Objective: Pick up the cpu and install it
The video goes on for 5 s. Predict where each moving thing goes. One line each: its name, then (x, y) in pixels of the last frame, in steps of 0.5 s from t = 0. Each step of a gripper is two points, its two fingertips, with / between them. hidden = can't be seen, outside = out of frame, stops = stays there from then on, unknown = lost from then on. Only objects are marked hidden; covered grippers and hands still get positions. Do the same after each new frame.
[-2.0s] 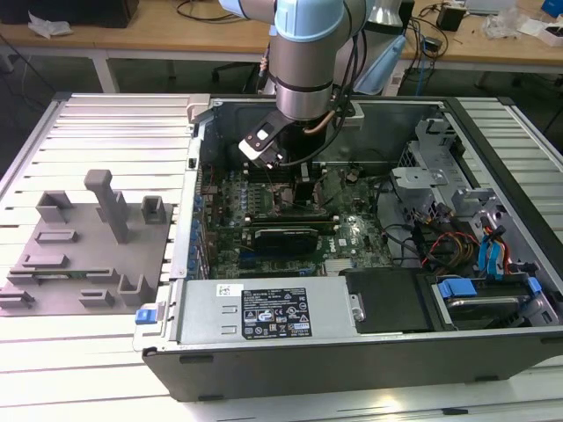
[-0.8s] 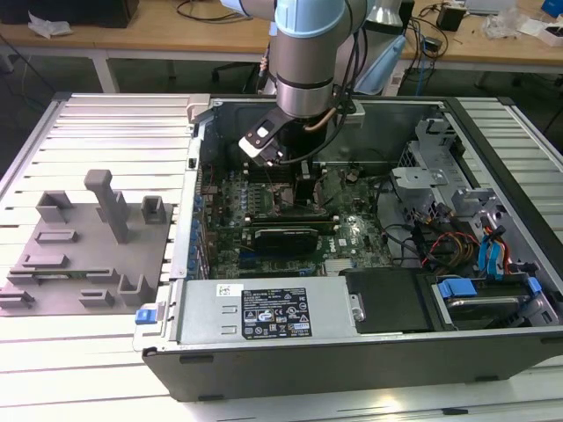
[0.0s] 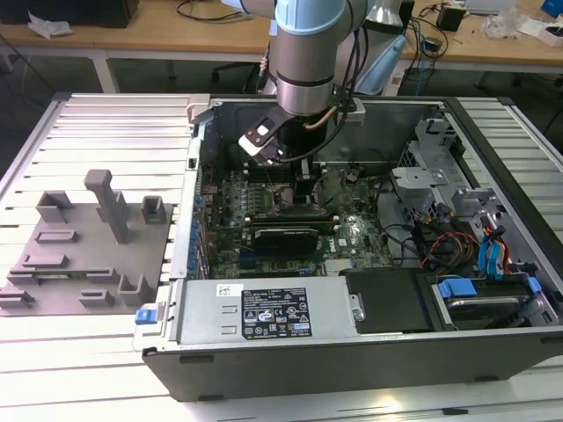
gripper: (299, 204)/(296, 187) (298, 199)/(297, 193) (298, 196)/(298, 195) (296, 196)/(296, 196) (296, 198)/(296, 198) (296, 198)/(296, 198) (296, 198)/(296, 198) (296, 197)/(296, 197) stops

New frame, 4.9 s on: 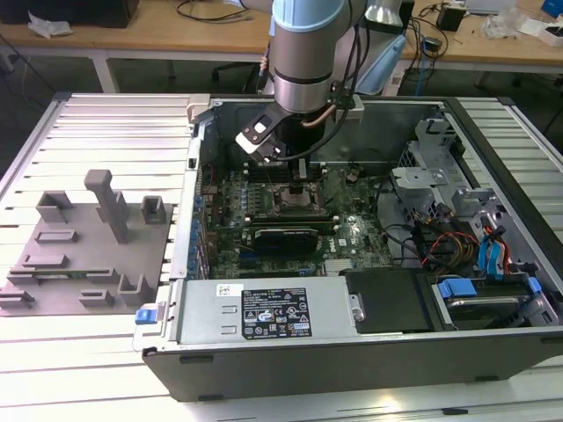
gripper: (296, 193)/(296, 193) (296, 192)/(295, 192) (295, 194)/(295, 194) (295, 197)/(295, 196) (294, 198)/(294, 198) (294, 199)/(294, 198) (294, 199)/(294, 198) (295, 196)/(295, 196) (296, 189)/(296, 189) (297, 180)/(297, 179) (300, 177)/(300, 176)

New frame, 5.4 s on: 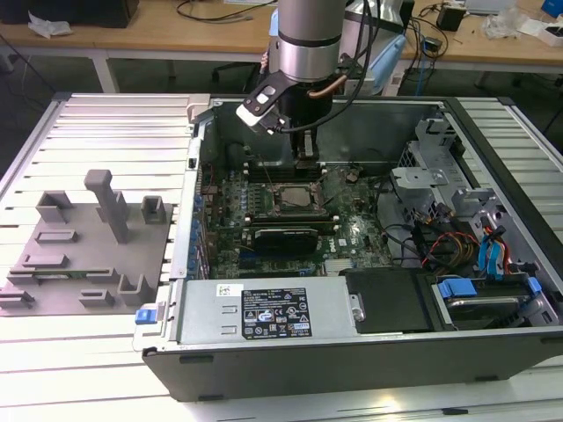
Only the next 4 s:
gripper: (300, 177)/(300, 176) (300, 177)/(300, 176) (301, 175)/(301, 174) (310, 167)/(310, 166) (323, 166)/(323, 166) (335, 166)/(335, 166) (342, 167)/(342, 166) (347, 169)/(347, 169) (356, 173)/(356, 172)

